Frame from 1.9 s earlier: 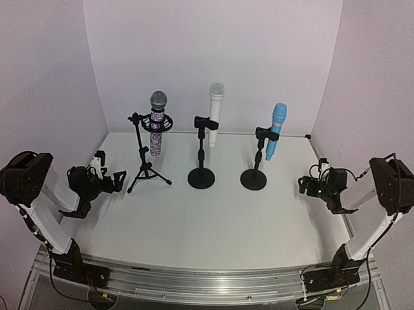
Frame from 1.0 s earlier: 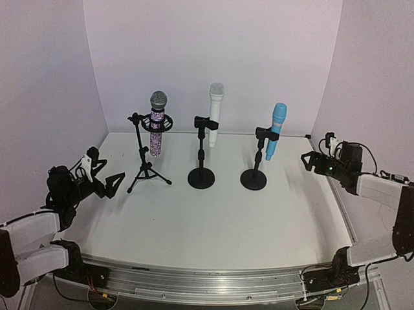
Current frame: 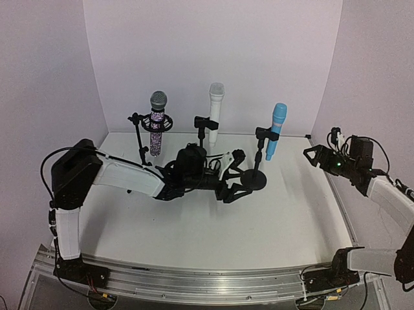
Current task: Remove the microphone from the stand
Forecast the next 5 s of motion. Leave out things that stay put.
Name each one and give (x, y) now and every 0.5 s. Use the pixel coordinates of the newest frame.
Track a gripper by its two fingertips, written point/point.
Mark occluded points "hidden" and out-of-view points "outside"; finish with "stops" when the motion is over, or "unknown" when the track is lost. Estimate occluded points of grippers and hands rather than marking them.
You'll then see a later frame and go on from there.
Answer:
blue microphone: (276, 130) (276, 130) (276, 129) (272, 132) (263, 150) (247, 161) (233, 159) (233, 164) (233, 168) stops
black round-base microphone stand: (257, 162) (257, 162) (258, 162) (254, 165) (241, 185) (224, 199) (214, 198) (214, 200) stops
robot's left gripper: (243, 174)/(250, 190) (247, 152)/(260, 161) (253, 152)/(263, 160) (257, 156)/(261, 159) (247, 184)/(251, 189) (224, 188)/(228, 193) (217, 189)/(221, 192) (218, 193)/(222, 198) (212, 196)/(222, 212) (198, 179)/(203, 205) (207, 166)/(214, 190)
robot's right gripper: (305, 152)/(319, 159) (305, 151)/(318, 157) (307, 149)/(320, 155) (307, 151)/(320, 157) (307, 146)/(319, 151) (285, 147)/(295, 147) (264, 153)/(274, 148) (258, 152)/(268, 146) (255, 151)/(265, 145) (260, 158)/(270, 147) (248, 171)/(253, 156)

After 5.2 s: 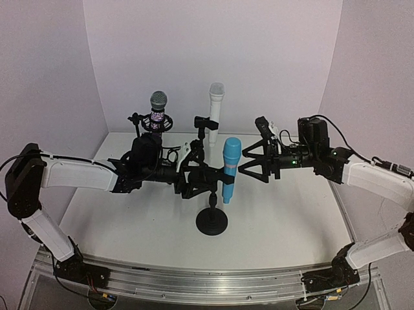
blue microphone: (230, 168) (230, 168) (230, 168) (230, 167) (230, 167) (246, 167) (282, 173) (317, 205) (318, 213) (316, 216) (316, 216)
robot's right gripper: (239, 169)/(243, 154) (224, 171)/(226, 156) (222, 168)/(225, 156) (222, 166)/(224, 157) (222, 167)/(224, 158) (231, 170)/(234, 162) (279, 157)/(288, 155) (313, 199)/(323, 200) (311, 206)/(319, 206) (307, 210)/(319, 210) (304, 205)/(323, 206)

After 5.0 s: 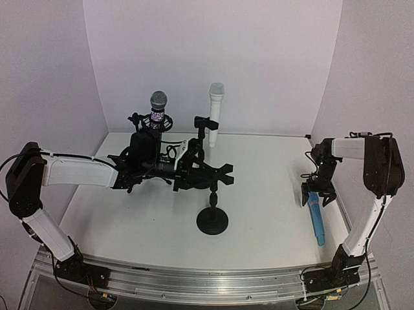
black round-base microphone stand: (214, 201) (214, 201) (213, 201) (212, 201) (212, 202) (216, 198) (239, 176) (260, 158) (267, 159) (268, 164) (270, 167)
robot's left gripper: (212, 170)/(212, 179) (212, 170)/(213, 179) (213, 163)/(213, 183) (194, 152)/(197, 180) (175, 162)/(185, 184) stops
robot's right gripper: (304, 205)/(323, 206) (293, 186)/(313, 186) (268, 172)/(284, 168) (238, 196)/(247, 180) (207, 197)/(214, 181) (204, 195)/(206, 189) (227, 174)/(228, 171) (260, 142)/(262, 140) (265, 150)/(267, 148) (268, 154)/(270, 153) (265, 162)/(275, 154)

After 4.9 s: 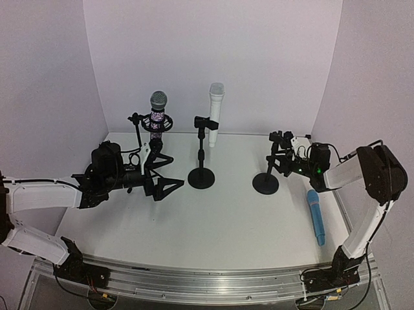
white microphone: (215, 112) (215, 112) (215, 112) (215, 112) (215, 112) (218, 122) (226, 148) (218, 143) (226, 145) (229, 148) (229, 149)
black round-base microphone stand: (202, 159) (202, 159) (202, 159) (202, 159) (202, 159) (203, 169) (205, 196) (204, 195) (208, 195) stops
robot's left gripper: (172, 160)/(182, 182) (177, 160)/(187, 179) (185, 152)/(199, 164) (192, 148)/(206, 157) (198, 148)/(209, 154) (202, 154)/(205, 156) (208, 185)/(212, 189) (205, 186)/(209, 189) (210, 186)/(214, 190) (197, 190)/(212, 209) (185, 159)/(194, 182)
robot's right gripper: (268, 158)/(272, 154) (269, 167)/(281, 158) (275, 172)/(289, 162) (282, 170)/(297, 158) (286, 163)/(300, 150) (287, 163)/(301, 148) (284, 149)/(296, 131) (264, 157)/(274, 137) (259, 159)/(268, 138) (253, 156)/(262, 136) (227, 163)/(236, 145)

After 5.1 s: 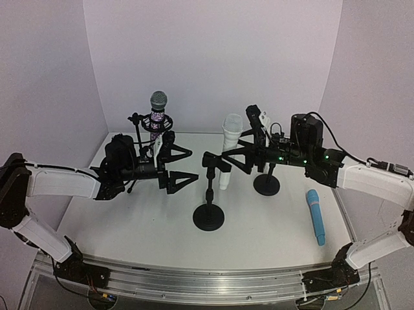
white microphone: (229, 149) (229, 149) (228, 147) (226, 148) (228, 149) (253, 151) (278, 170) (289, 193) (298, 215) stops
robot's left gripper: (191, 153)/(197, 177) (198, 149)/(202, 170) (204, 150)/(205, 168) (207, 153)/(207, 166) (207, 155)/(207, 164) stops
robot's right gripper: (223, 154)/(233, 139) (221, 146)/(228, 137) (220, 148)/(223, 142) (218, 149)/(220, 141) (219, 152)/(221, 145) (249, 141)/(254, 136) (292, 199)/(300, 200) (294, 206)/(302, 206) (293, 211)/(300, 211) (291, 214)/(302, 214) (289, 208)/(304, 208)

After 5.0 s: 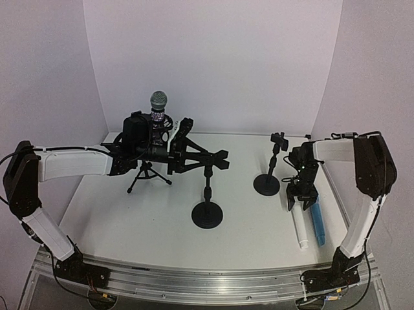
black round-base microphone stand: (208, 194) (207, 192) (206, 191) (206, 191) (206, 191) (211, 181) (217, 168) (215, 165) stops
robot's left gripper: (206, 153)/(207, 162) (206, 148)/(207, 165) (198, 145)/(199, 170) (193, 170)/(198, 185) (206, 177)/(208, 184) (216, 169)/(217, 171) (215, 155)/(216, 157) (216, 155)/(217, 156) (213, 151)/(219, 163) (203, 163)/(210, 180) (183, 177)/(186, 197)
robot's right gripper: (289, 209)/(304, 209) (290, 190)/(307, 192) (291, 188)/(308, 190) (299, 180)/(316, 181) (303, 175)/(321, 176) (305, 174)/(322, 174) (305, 173)/(322, 172) (305, 174)/(322, 173) (305, 174)/(322, 173) (304, 174)/(320, 173) (302, 169)/(319, 169)

